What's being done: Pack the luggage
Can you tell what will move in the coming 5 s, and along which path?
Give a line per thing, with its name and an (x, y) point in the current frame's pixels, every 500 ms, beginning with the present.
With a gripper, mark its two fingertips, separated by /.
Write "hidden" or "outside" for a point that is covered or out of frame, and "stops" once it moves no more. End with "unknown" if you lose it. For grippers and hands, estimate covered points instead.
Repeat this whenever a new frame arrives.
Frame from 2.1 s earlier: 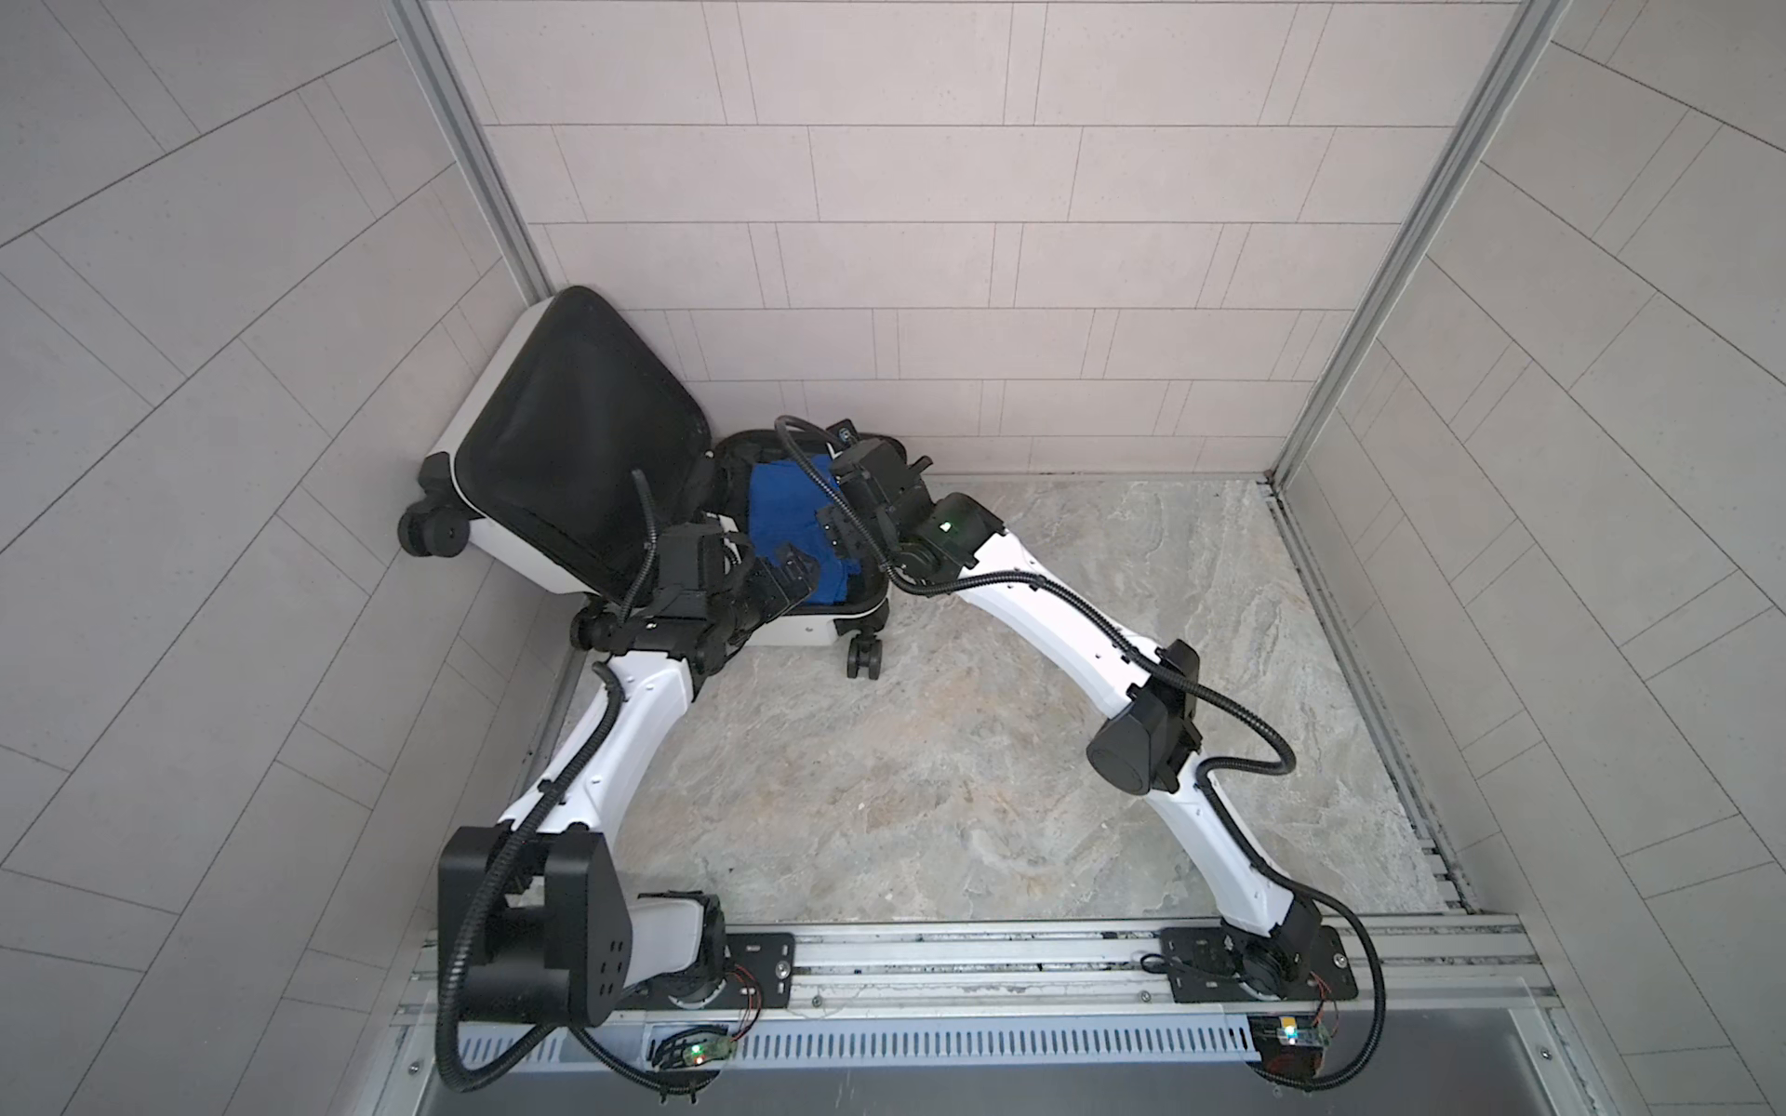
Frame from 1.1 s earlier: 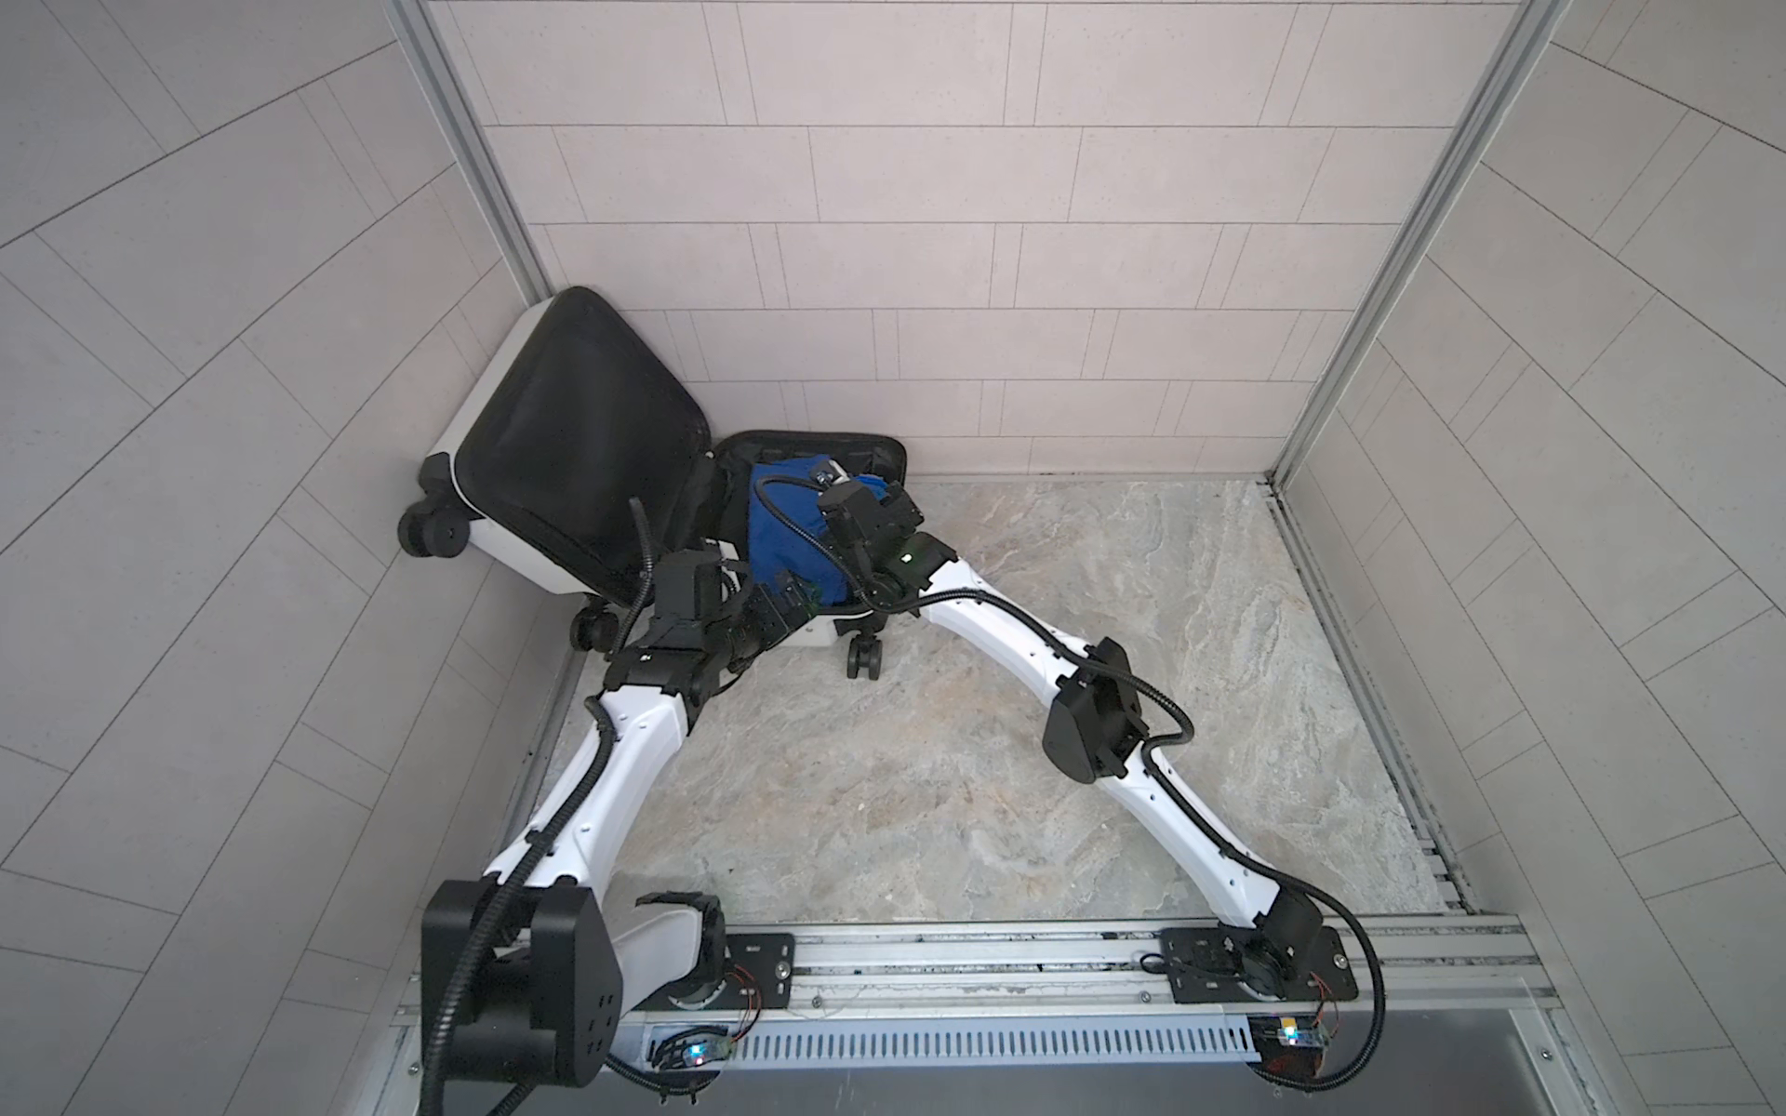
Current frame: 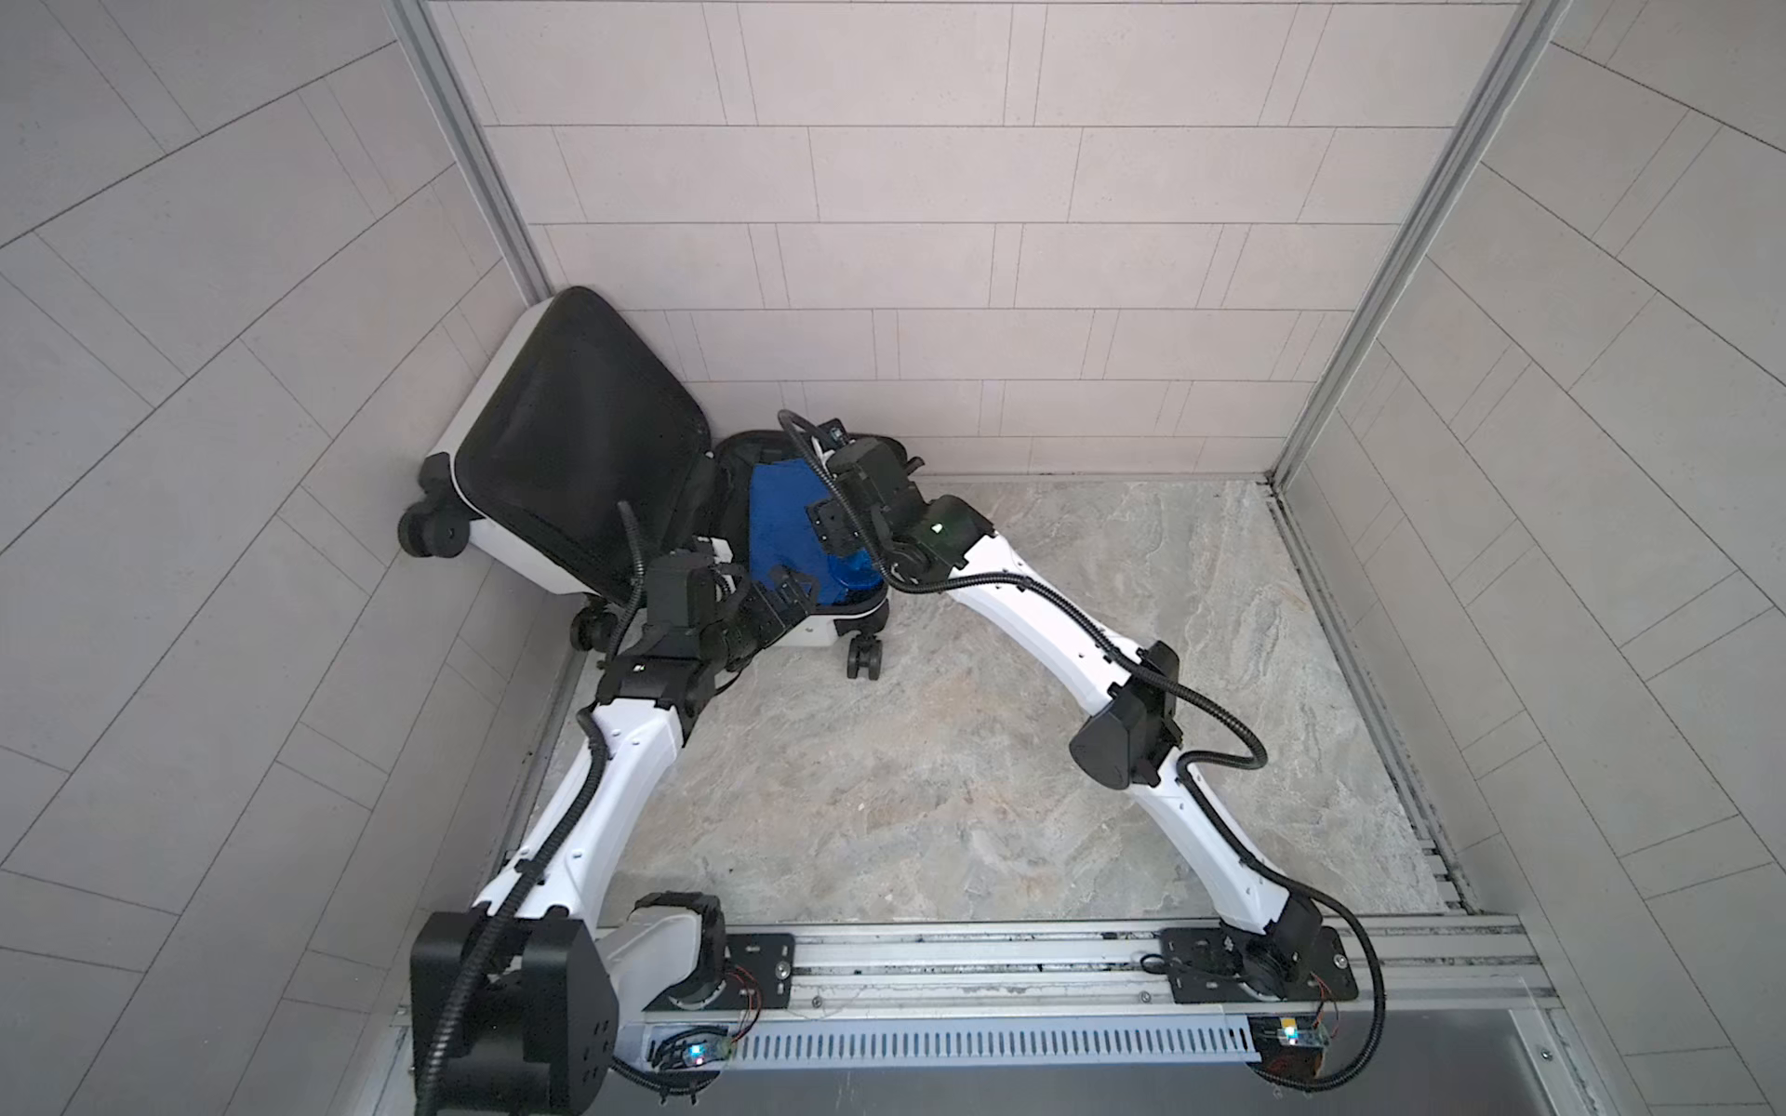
white wheeled suitcase: (659, 494) (659, 494) (659, 494) (659, 494) (659, 494) (659, 494) (659, 494) (659, 494) (669, 491) (700, 485) (717, 488)
left gripper: (795, 575)/(812, 591) (785, 571)/(804, 588) (776, 569)/(795, 586) (770, 569)/(790, 586) (695, 527)/(720, 544) (618, 538)/(647, 561) (556, 528)/(587, 556) (524, 505)/(558, 530) (522, 498)/(556, 520) (572, 483)/(608, 494) (625, 485)/(661, 497)
right gripper: (812, 516)/(832, 550) (840, 528)/(851, 560) (848, 547)/(857, 578) (848, 550)/(857, 578) (834, 530)/(843, 564) (845, 539)/(852, 572) (851, 550)/(857, 584) (852, 561)/(854, 591) (860, 561)/(863, 591) (865, 561)/(868, 591) (857, 547)/(857, 578)

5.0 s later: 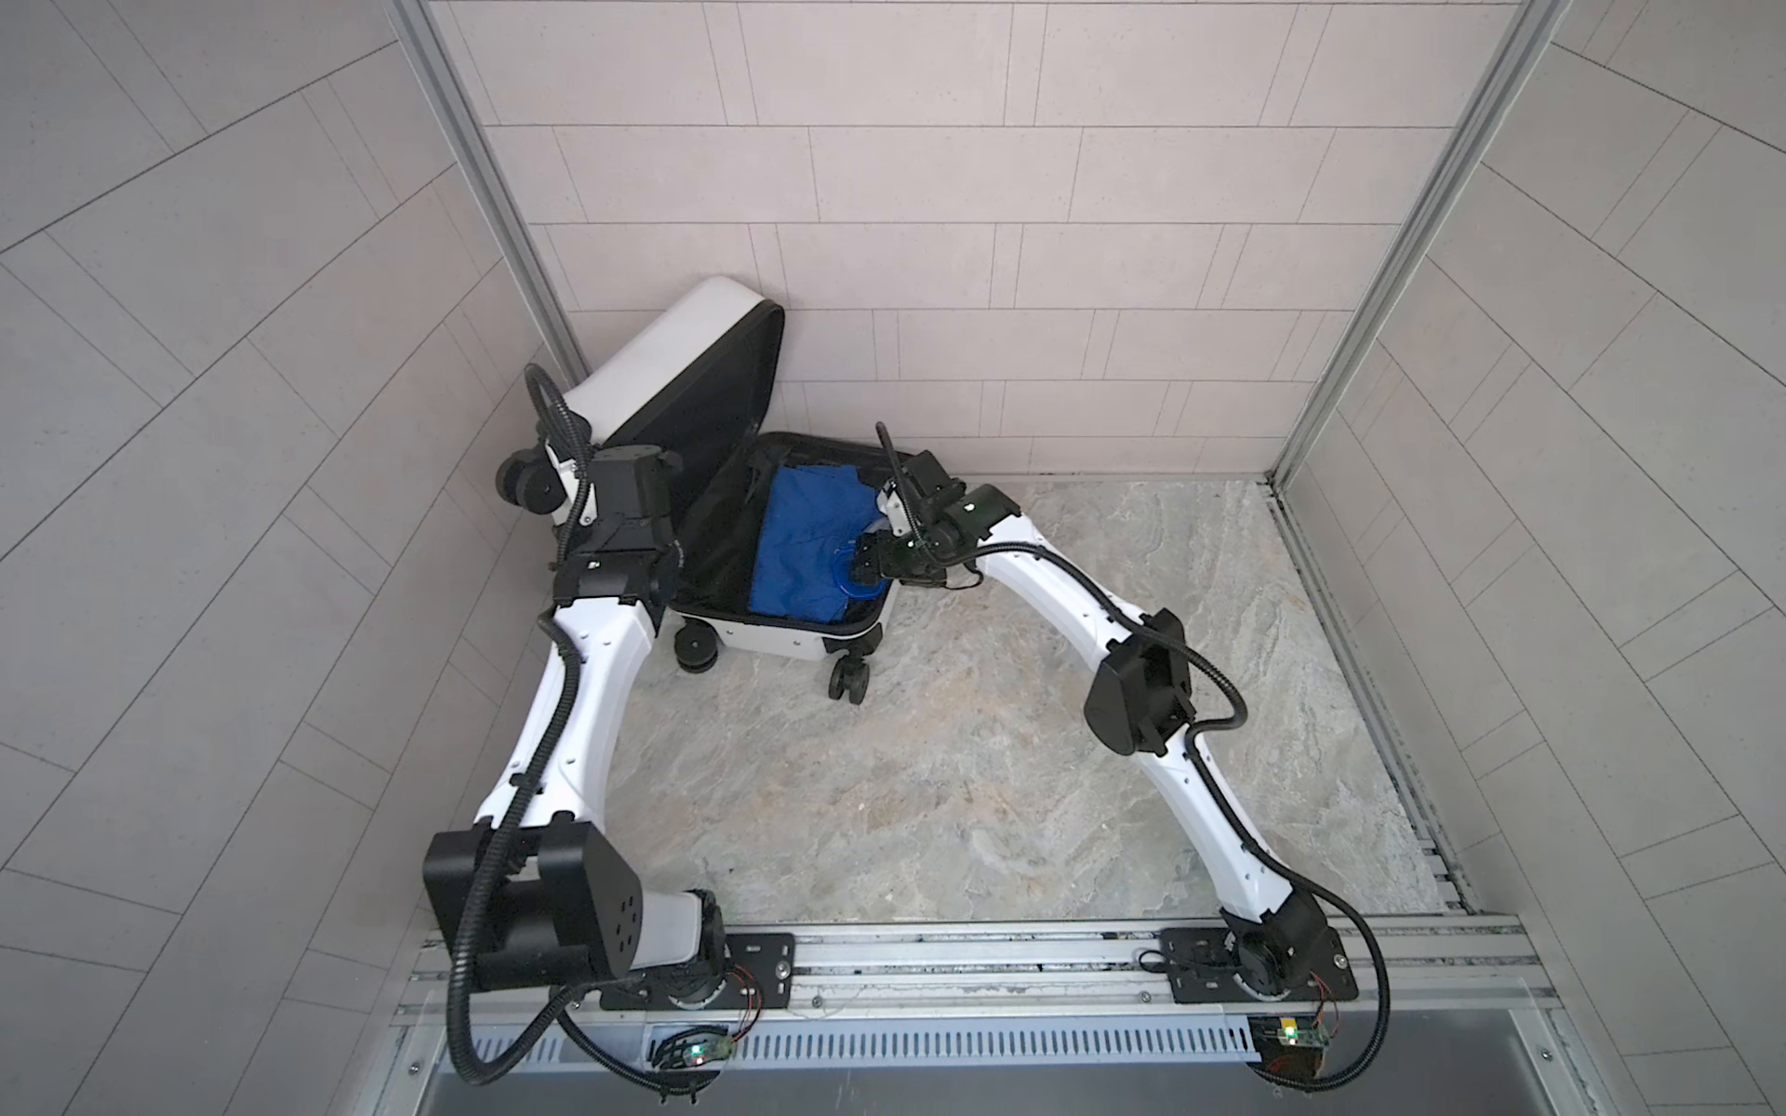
white wheeled suitcase: (717, 488) (723, 491) (740, 503) (756, 516) (770, 530) (779, 546) (784, 555) (784, 555) (786, 555) (792, 552) (844, 540)
left gripper: (625, 485)/(661, 497) (636, 491)/(673, 502) (661, 507)/(697, 518) (693, 529)/(729, 542) (742, 555)/(779, 572) (782, 546)/(815, 568) (768, 535)/(796, 553) (629, 532)/(656, 564) (607, 575)/(623, 597) (656, 575)/(667, 597) (724, 580)/(730, 600)
right gripper: (857, 547)/(857, 578) (943, 525)/(938, 552) (944, 557)/(937, 584) (933, 567)/(927, 592) (929, 569)/(921, 594) (920, 567)/(912, 592) (912, 571)/(905, 597) (913, 587)/(908, 615) (923, 625)/(918, 653) (960, 625)/(960, 656) (993, 595)/(996, 629)

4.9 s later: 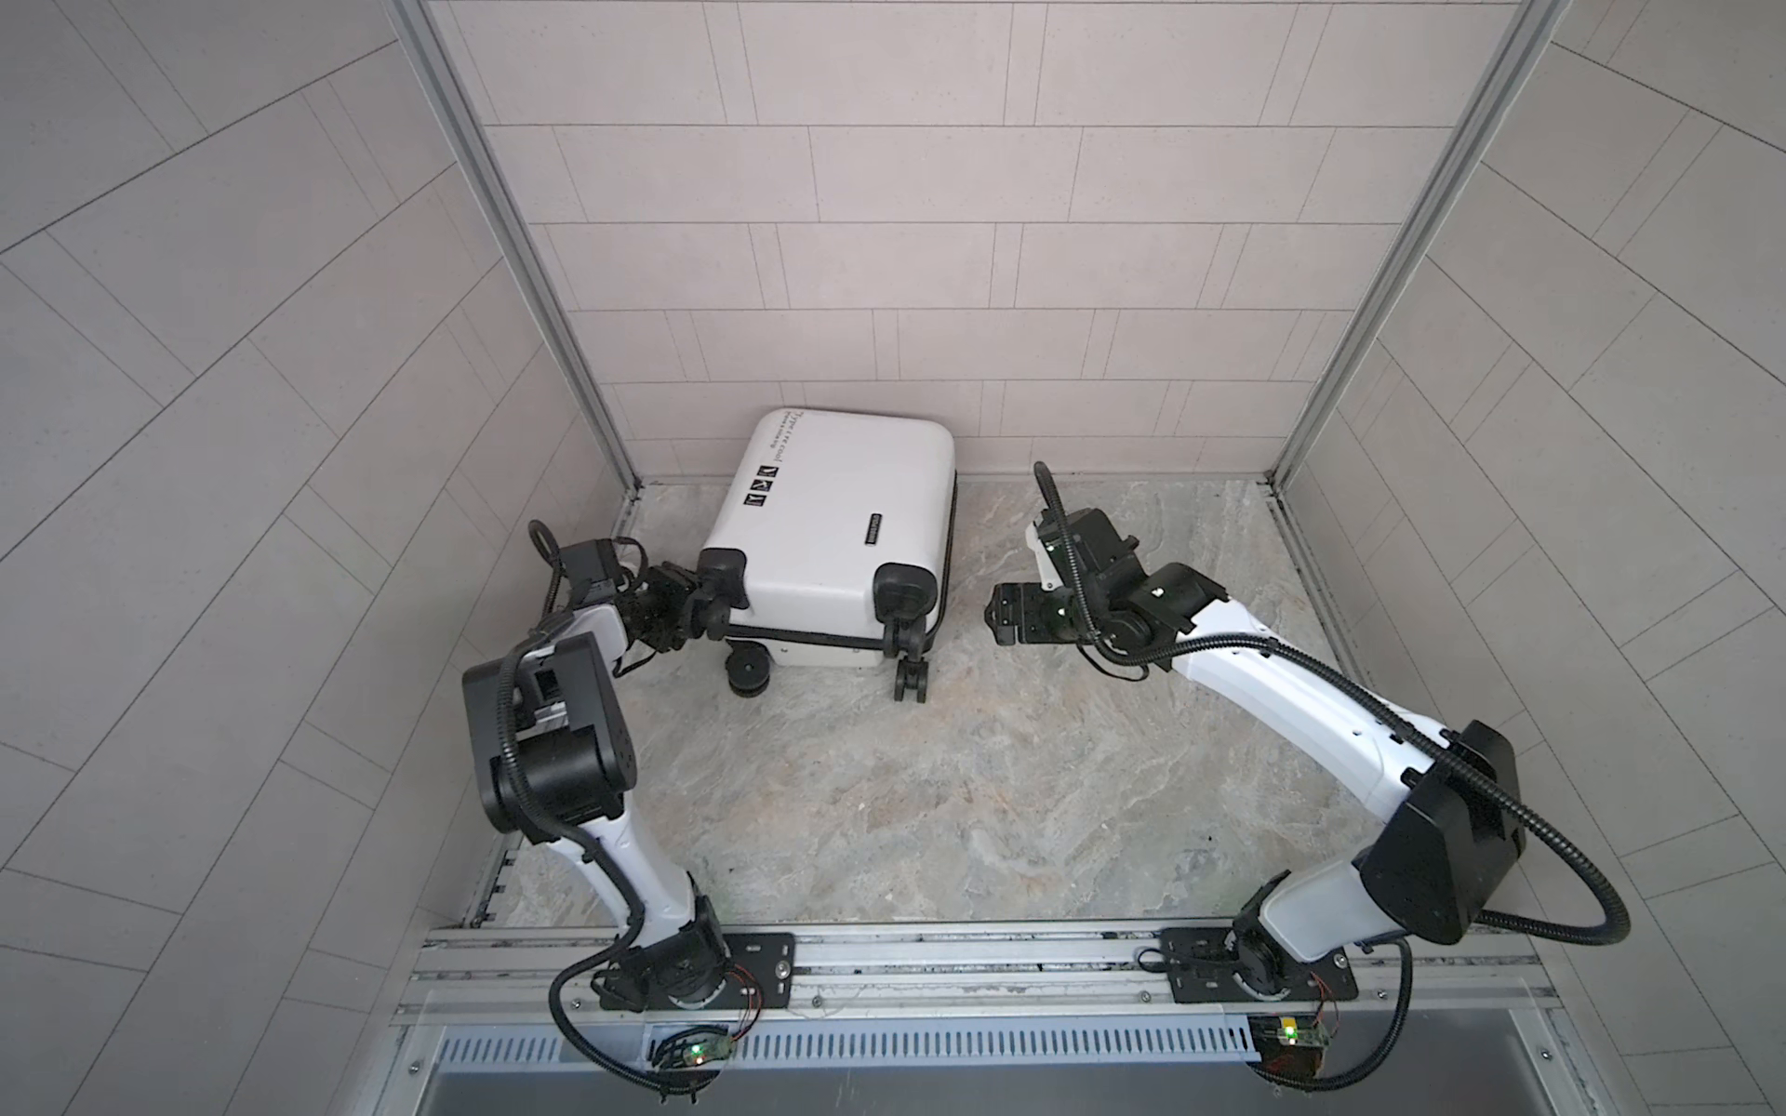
white wheeled suitcase: (832, 541) (893, 533) stops
left gripper: (712, 580)/(717, 603) (773, 578)/(781, 591) (759, 583)/(779, 600) (845, 637)/(858, 660) (858, 632)/(869, 657) (853, 623)/(865, 648) (848, 616)/(861, 641) (842, 613)/(856, 638) (828, 614)/(842, 640) (797, 608)/(813, 635) (776, 649)/(792, 672)
right gripper: (991, 600)/(994, 633) (1005, 578)/(1007, 611) (979, 569)/(991, 603) (972, 574)/(986, 607) (971, 568)/(985, 602) (976, 552)/(990, 586) (983, 534)/(997, 568) (982, 527)/(996, 560) (986, 538)/(999, 572) (995, 538)/(1005, 572) (1026, 602)/(1033, 634)

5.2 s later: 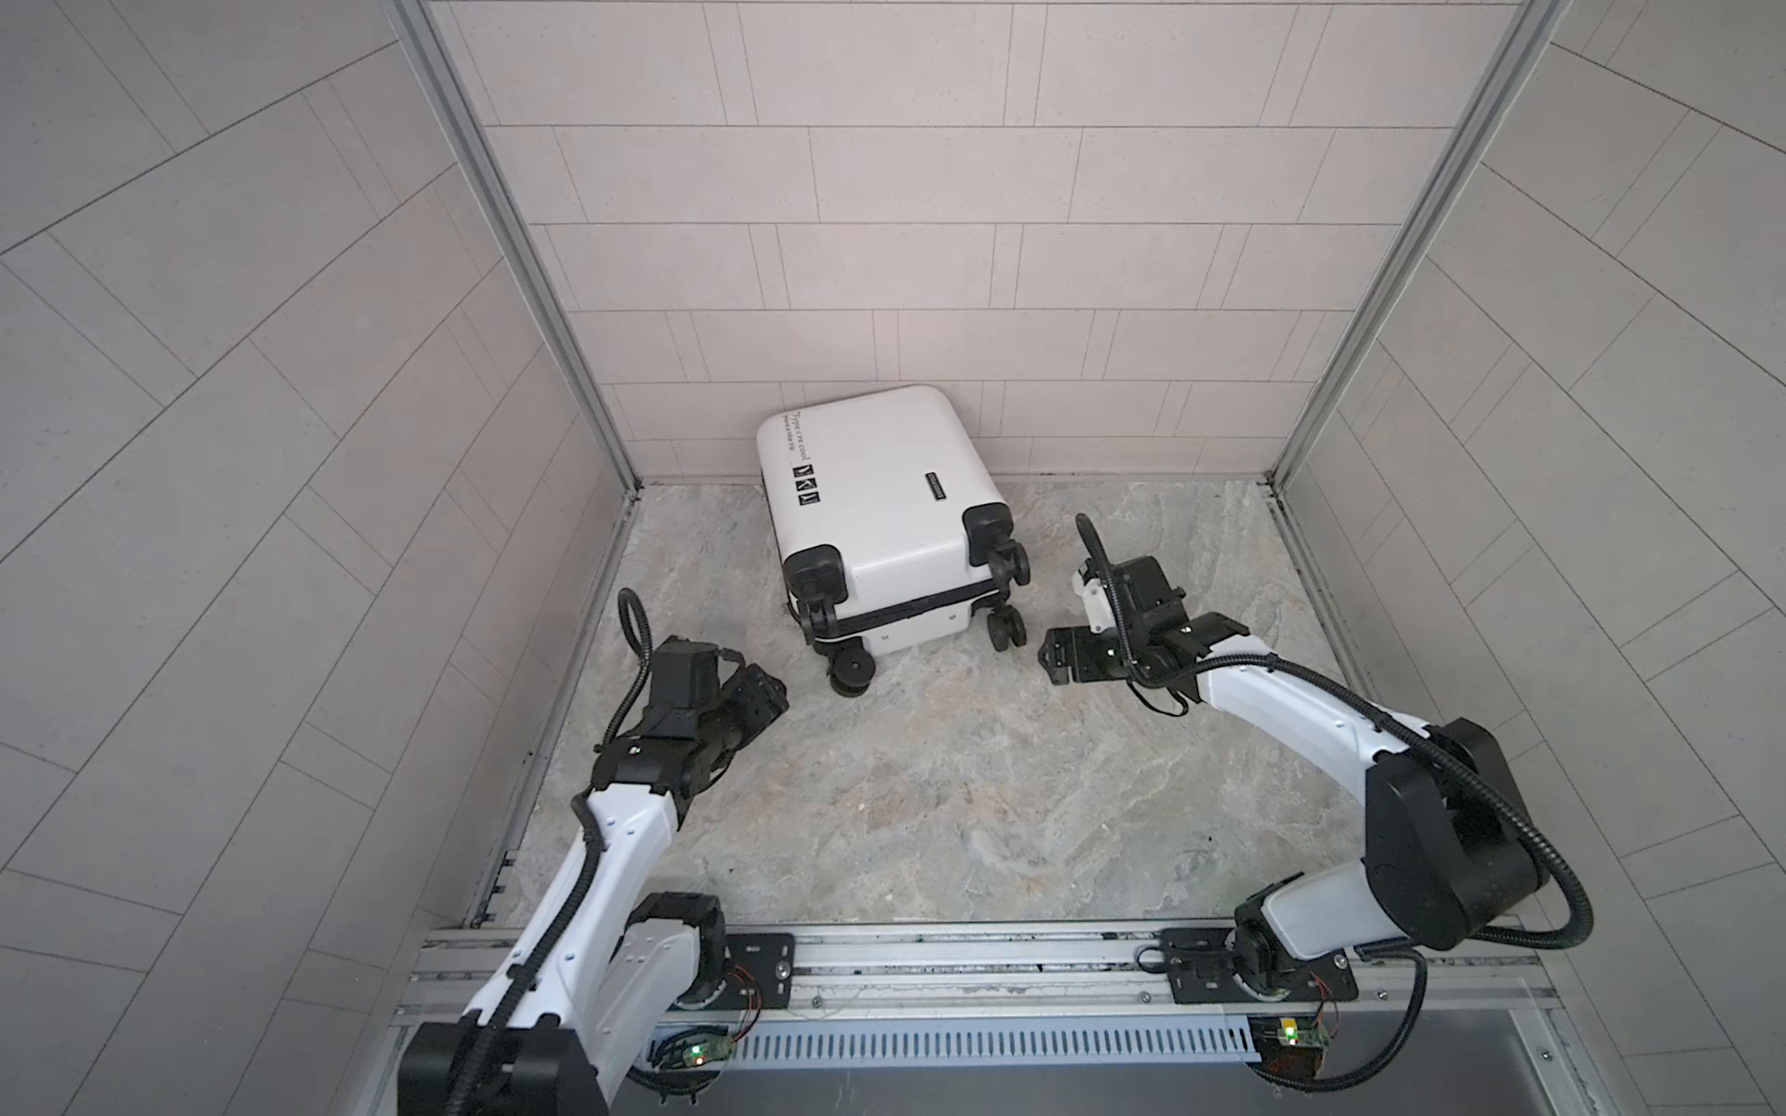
white wheeled suitcase: (885, 525) (885, 525) (885, 525) (886, 525) (888, 526) (890, 527) (890, 527) (890, 527) (890, 527) (912, 536) (949, 550)
left gripper: (770, 678)/(787, 697) (779, 690)/(795, 708) (779, 686)/(795, 703) (777, 681)/(794, 698) (775, 672)/(792, 689) (773, 664)/(790, 680) (760, 607)/(778, 623) (753, 573)/(773, 590) (756, 569)/(776, 586) (779, 585)/(798, 604) (818, 611)/(834, 633)
right gripper: (1044, 644)/(1049, 675) (1003, 631)/(1009, 658) (987, 616)/(995, 642) (993, 617)/(1001, 641) (1007, 622)/(1012, 644) (1020, 626)/(1024, 646) (1017, 595)/(1023, 624) (991, 572)/(1002, 605) (979, 566)/(993, 600) (1016, 571)/(1029, 604) (1063, 583)/(1074, 617)

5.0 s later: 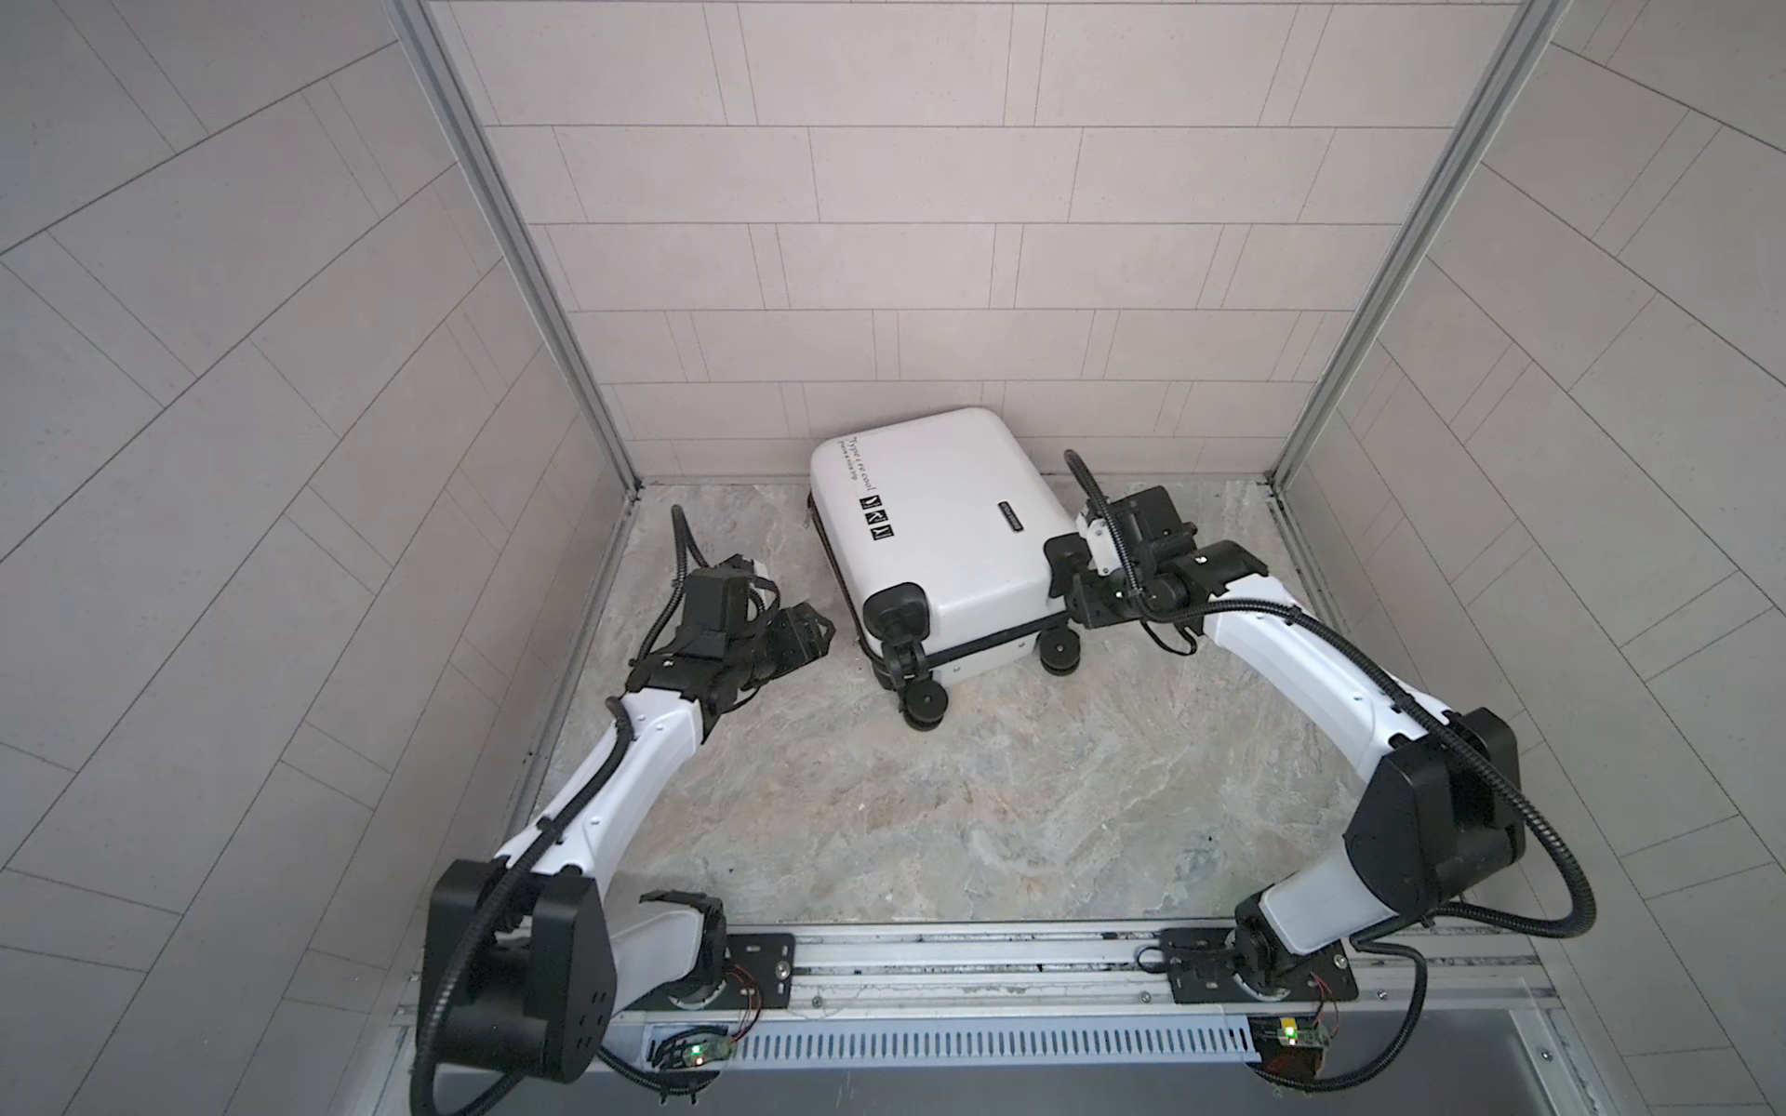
white wheeled suitcase: (949, 550) (1007, 558) (1013, 555) stops
left gripper: (818, 611)/(834, 633) (865, 591)/(879, 617) (879, 548)/(885, 580) (879, 518)/(872, 561) (879, 577)/(869, 619) (883, 686)/(874, 717) (897, 695)/(885, 727) (918, 670)/(904, 701) (941, 655)/(927, 679) (955, 663)/(942, 680) (957, 660)/(946, 674)
right gripper: (1063, 583)/(1074, 617) (1125, 603)/(1133, 636) (1128, 587)/(1134, 624) (1110, 567)/(1116, 609) (1027, 597)/(1043, 642) (942, 647)/(959, 692) (922, 653)/(941, 696) (937, 650)/(956, 689) (956, 650)/(976, 690) stops

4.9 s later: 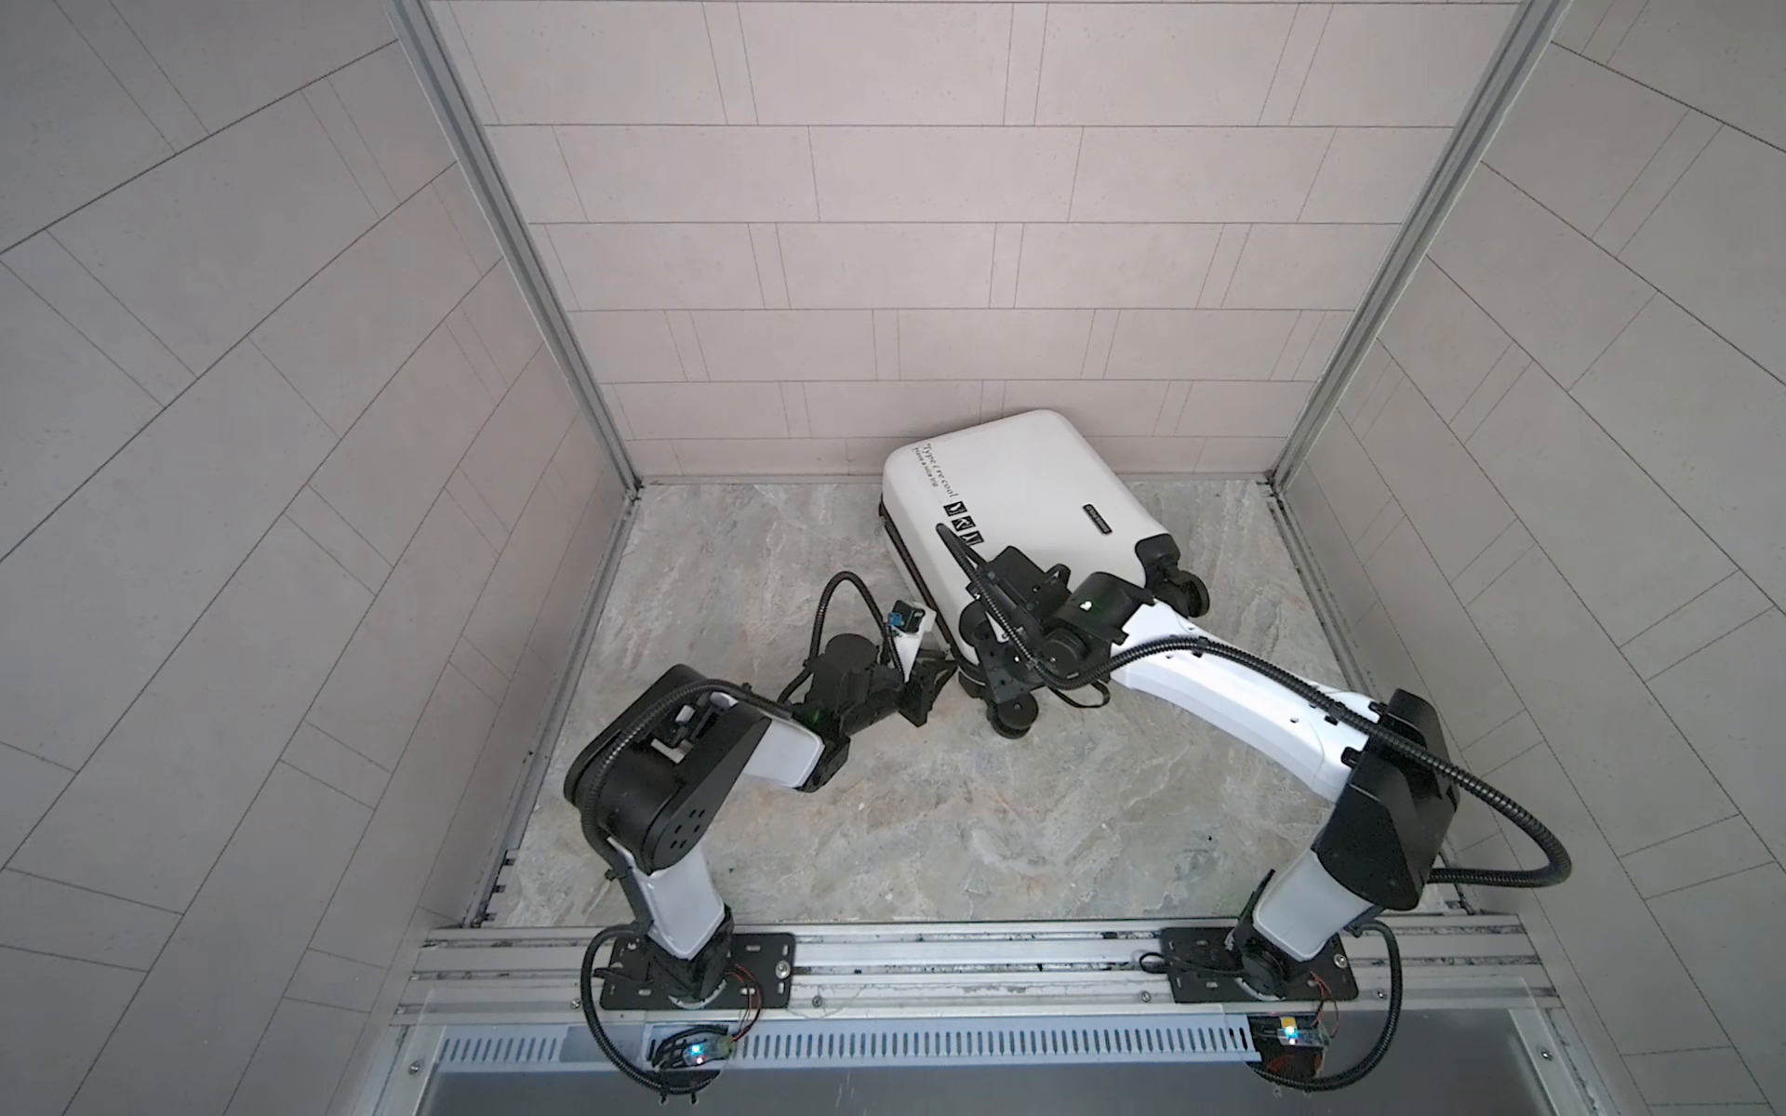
right gripper: (966, 650)/(985, 692) (966, 650)/(985, 692) (965, 644)/(984, 686) (960, 639)/(979, 681) (963, 636)/(981, 679) (991, 624)/(1005, 668) (1094, 595)/(1099, 639) (1147, 586)/(1151, 627) stops

